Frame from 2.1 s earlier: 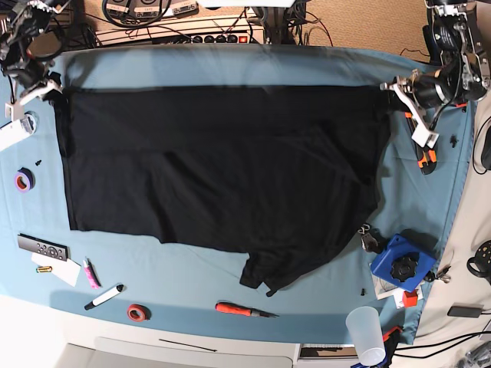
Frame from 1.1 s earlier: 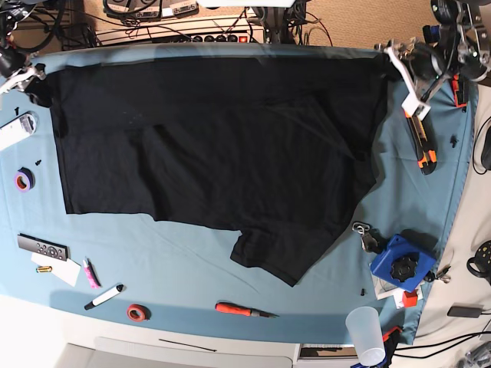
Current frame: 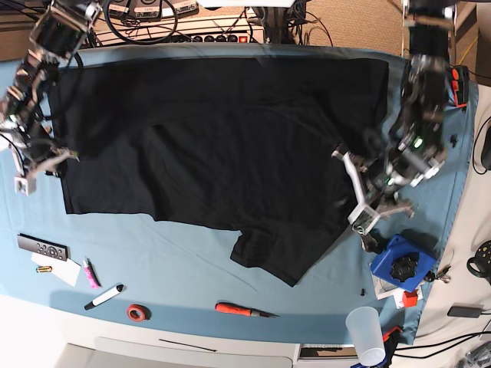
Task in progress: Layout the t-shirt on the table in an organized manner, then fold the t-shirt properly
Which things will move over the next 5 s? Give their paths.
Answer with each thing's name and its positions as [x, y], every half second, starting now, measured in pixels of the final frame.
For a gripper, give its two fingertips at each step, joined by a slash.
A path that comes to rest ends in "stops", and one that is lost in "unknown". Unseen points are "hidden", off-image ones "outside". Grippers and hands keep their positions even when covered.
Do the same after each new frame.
robot's left gripper: [352, 216]/[336, 204] [341, 237]/[320, 226] [321, 234]/[316, 232] [320, 228]/[318, 227] [318, 228]/[315, 227] [306, 226]/[303, 225] [305, 223]/[302, 222] [304, 221]/[301, 220] [304, 222]/[301, 220] [303, 222]/[300, 220] [300, 221]/[297, 220]
robot's right gripper: [68, 169]/[60, 167] [69, 174]/[62, 172] [70, 172]/[63, 170] [57, 176]/[49, 174] [68, 175]/[56, 172] [79, 174]/[72, 172] [80, 163]/[79, 163] [81, 140]/[80, 140] [70, 133]/[66, 133] [63, 154]/[51, 153] [82, 161]/[73, 157]

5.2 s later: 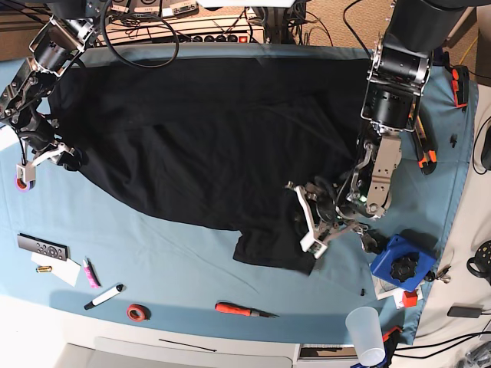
black t-shirt: [229, 148] [229, 148] [229, 148] [228, 148] [222, 151] [220, 152] [214, 140] [212, 131] [219, 126] [224, 119] [226, 117]
robot's left gripper: [297, 224]/[285, 216] [304, 270]/[286, 260] [322, 253]/[304, 247] [287, 251]/[285, 250] [287, 271]/[286, 270] [289, 271]/[287, 271] [279, 204]/[279, 204] [292, 166]/[291, 165] [339, 177]/[338, 176] [363, 151]/[362, 151] [361, 131]/[360, 131]
robot's right gripper: [82, 161]/[73, 157] [83, 160]/[74, 156] [84, 157]/[76, 153] [83, 153]/[82, 152] [55, 194]/[54, 193] [58, 219]/[57, 218] [74, 199]/[74, 198] [66, 177]/[66, 177] [55, 172]/[54, 172] [60, 147]/[59, 147] [64, 130]/[63, 129]

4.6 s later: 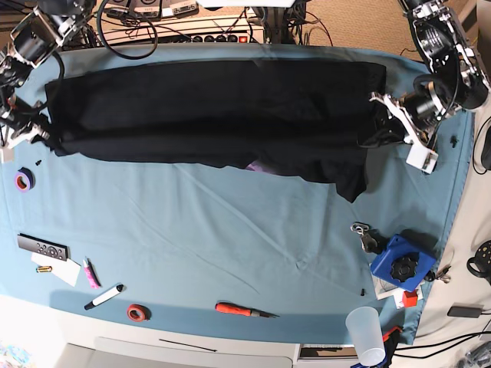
black t-shirt: [226, 117] [226, 117] [226, 117] [226, 117] [226, 117] [226, 117] [226, 117] [208, 117] [192, 119] [203, 120] [229, 120]
robot's left gripper: [363, 146]/[361, 145] [361, 124]/[360, 124] [360, 111]/[358, 110] [366, 117]/[349, 107] [417, 134]/[398, 124] [417, 135]/[398, 126] [417, 136]/[398, 127] [417, 136]/[398, 127] [417, 136]/[398, 126] [480, 134]/[466, 133] [485, 137]/[470, 137]
robot's right gripper: [62, 139]/[61, 139] [64, 129]/[63, 129] [64, 123]/[63, 122] [39, 149]/[36, 145] [26, 151]/[21, 144] [51, 132]/[44, 124] [85, 133]/[77, 127] [75, 127]/[73, 126] [51, 142]/[50, 141] [77, 148]/[75, 148] [145, 159]/[142, 160]

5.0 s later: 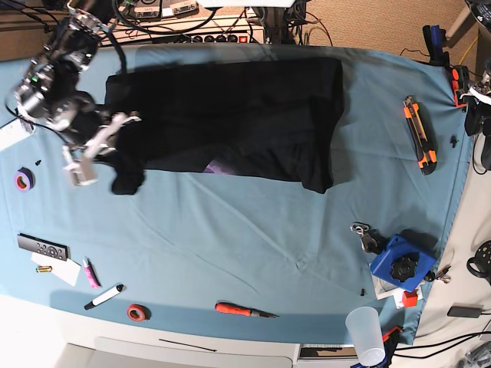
robot's left gripper: [485, 137]/[470, 137] [485, 138]/[470, 137] [486, 141]/[471, 140] [485, 143]/[470, 142] [484, 144]/[470, 143] [477, 146]/[463, 146] [354, 139]/[334, 127] [331, 138]/[306, 130] [308, 130]/[284, 124] [330, 141]/[306, 133] [329, 141]/[301, 134]
robot's right gripper: [145, 159]/[142, 160] [180, 144]/[177, 146] [215, 141]/[204, 153] [122, 159]/[121, 159] [161, 140]/[161, 140] [192, 124]/[191, 124] [109, 144]/[108, 144] [88, 142]/[87, 142] stops

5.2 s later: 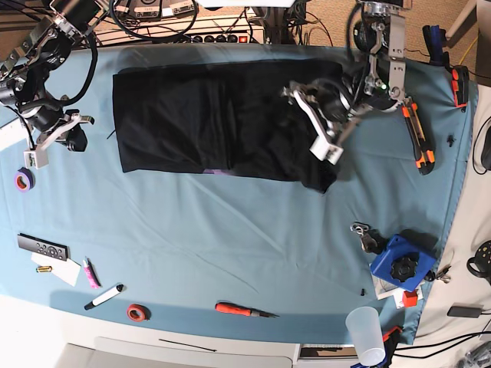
black t-shirt: [229, 120] [230, 119] [302, 139] [331, 146] [325, 143] [310, 141] [296, 139] [294, 140] [295, 144] [297, 150] [297, 149]
robot's left gripper: [298, 126]/[273, 118] [288, 122]/[284, 121] [374, 156]/[370, 154] [374, 164]/[371, 161] [345, 158]/[341, 155] [334, 157]/[330, 154] [308, 157]/[304, 154] [288, 173]/[271, 161] [259, 161]/[242, 149] [240, 145]/[224, 130] [274, 139]/[258, 127]
robot's right gripper: [88, 142]/[87, 142] [88, 142]/[87, 142] [88, 143]/[87, 143] [87, 147]/[86, 147] [96, 145]/[95, 145] [104, 144]/[103, 144] stops

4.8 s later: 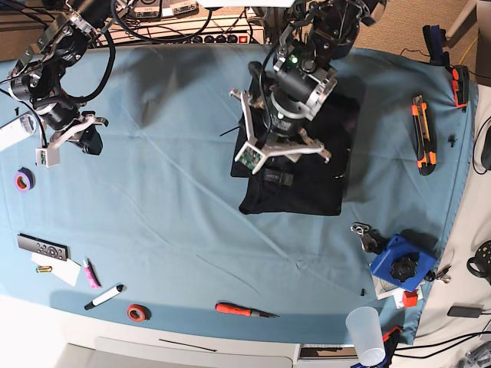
black t-shirt: [297, 149] [297, 149] [297, 149] [297, 149] [297, 145] [295, 140] stops
robot's left gripper: [269, 160]/[251, 147] [264, 117]/[248, 103] [270, 112]/[252, 97] [272, 104]/[270, 103] [269, 99]/[267, 98] [252, 74]/[251, 73] [260, 88]/[237, 71] [307, 158]/[302, 156] [302, 149]/[291, 144] stops
robot's right gripper: [103, 146]/[102, 146] [103, 146]/[102, 146] [103, 146]/[102, 146] [102, 150]/[101, 149] [101, 151]/[101, 151] [101, 151]/[100, 151] [101, 151]/[100, 151] [148, 152]/[147, 152] [197, 152]/[186, 158] [199, 146]/[181, 157] [240, 136]/[228, 138]

